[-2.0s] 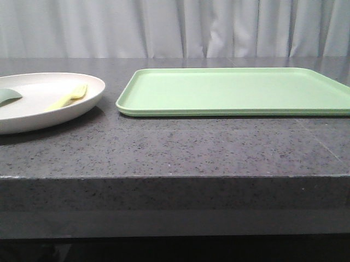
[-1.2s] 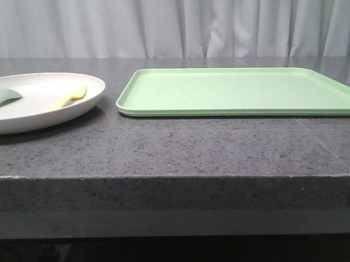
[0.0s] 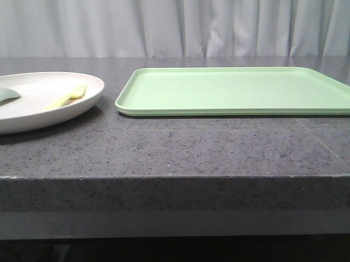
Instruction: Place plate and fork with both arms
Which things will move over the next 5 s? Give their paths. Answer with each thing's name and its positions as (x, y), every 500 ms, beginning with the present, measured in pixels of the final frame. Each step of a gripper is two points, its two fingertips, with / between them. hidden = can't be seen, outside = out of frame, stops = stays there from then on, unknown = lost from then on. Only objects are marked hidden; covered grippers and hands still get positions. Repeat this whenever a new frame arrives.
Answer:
white plate: (37, 103) (37, 103) (37, 103) (37, 103) (37, 103) (37, 103) (37, 103) (36, 103) (33, 103) (30, 88) (106, 65)
yellow fork: (67, 98) (67, 98) (67, 98) (67, 98) (67, 98) (67, 98) (67, 98) (66, 98) (62, 100) (54, 95) (138, 70)
gray-green spoon: (5, 97) (5, 97) (5, 97) (5, 97) (5, 97) (5, 97) (5, 97) (4, 97) (4, 96) (3, 76) (79, 60)
robot's left gripper: outside outside outside outside outside outside outside outside outside outside outside/(0, 40)

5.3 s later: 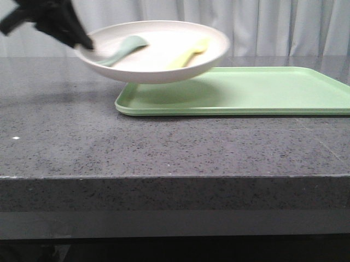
white plate: (153, 52) (243, 67) (240, 74) (239, 81) stops
yellow fork: (188, 55) (272, 70) (267, 78) (268, 83) stops
gray-green spoon: (125, 50) (210, 65) (208, 73) (209, 78) stops
robot's left gripper: (89, 46)/(90, 45) (173, 60)/(174, 59) (172, 69)/(173, 69) (170, 76)/(177, 72) (168, 39)/(188, 27) (155, 17)/(155, 17) (51, 28)/(51, 28) outside outside outside outside
robot's right gripper: outside outside outside outside outside outside outside outside outside outside (247, 56)/(284, 64)

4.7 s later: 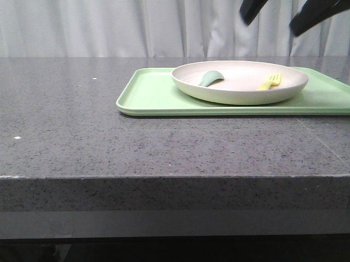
yellow fork: (269, 84) (269, 84) (268, 84) (264, 83) (258, 75) (255, 44) (288, 50) (326, 68) (327, 83) (330, 90) (330, 90)
robot's right gripper: (260, 10)/(298, 24) (249, 69)/(285, 77) (244, 79)/(279, 86) (254, 82)/(271, 86) (258, 84)/(264, 85) (252, 46)/(258, 47) (308, 35)/(314, 36) (325, 71)/(332, 72) (325, 83)/(331, 84) (320, 68)/(343, 72) outside

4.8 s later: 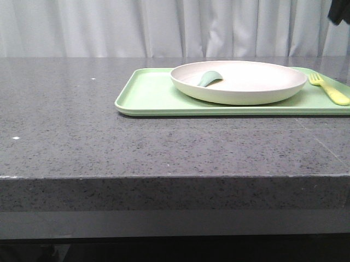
robot's right gripper: (341, 13)/outside outside outside outside outside stops

